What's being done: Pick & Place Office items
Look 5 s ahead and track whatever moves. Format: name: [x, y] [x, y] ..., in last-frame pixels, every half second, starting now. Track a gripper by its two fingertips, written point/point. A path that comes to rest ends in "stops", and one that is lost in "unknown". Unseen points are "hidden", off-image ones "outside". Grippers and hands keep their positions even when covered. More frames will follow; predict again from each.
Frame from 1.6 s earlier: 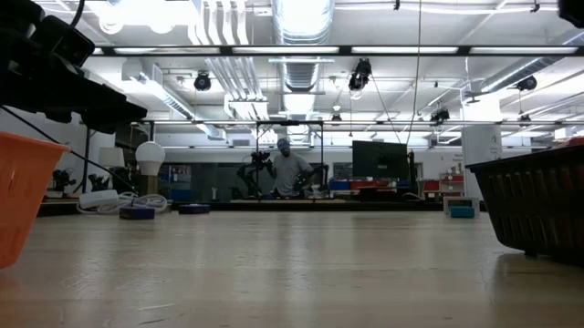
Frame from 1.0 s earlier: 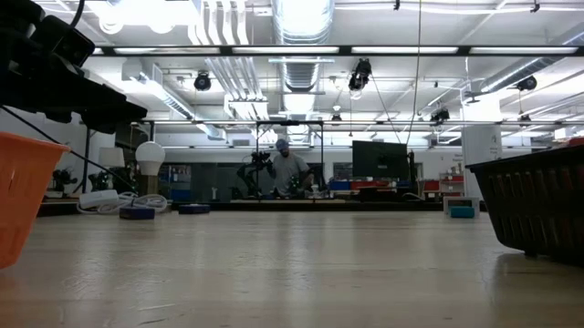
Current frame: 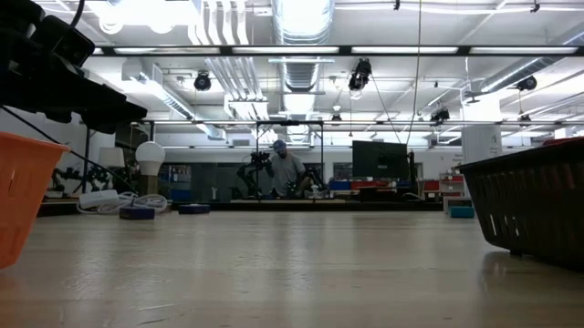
black plastic basket: [534, 201] [522, 201] stops
red office supply pack: hidden hidden hidden hidden hidden hidden hidden hidden [557, 38] [555, 58] [537, 146]
robot's right gripper: outside outside outside outside outside outside outside outside outside [563, 36]/[573, 76] outside

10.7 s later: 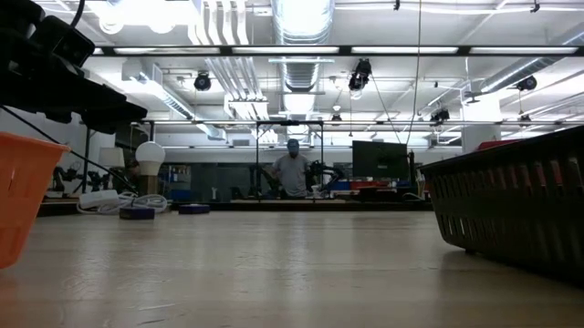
red office supply pack: [524, 167] [524, 167] [524, 167] [519, 167] [514, 167] stops

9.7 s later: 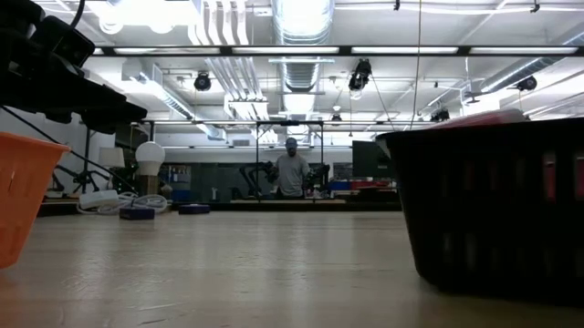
black plastic basket: [497, 209] [495, 209] [492, 209] [489, 209] [483, 209] stops
red office supply pack: [502, 157] [495, 157] [488, 157] [479, 157] [463, 158] stops

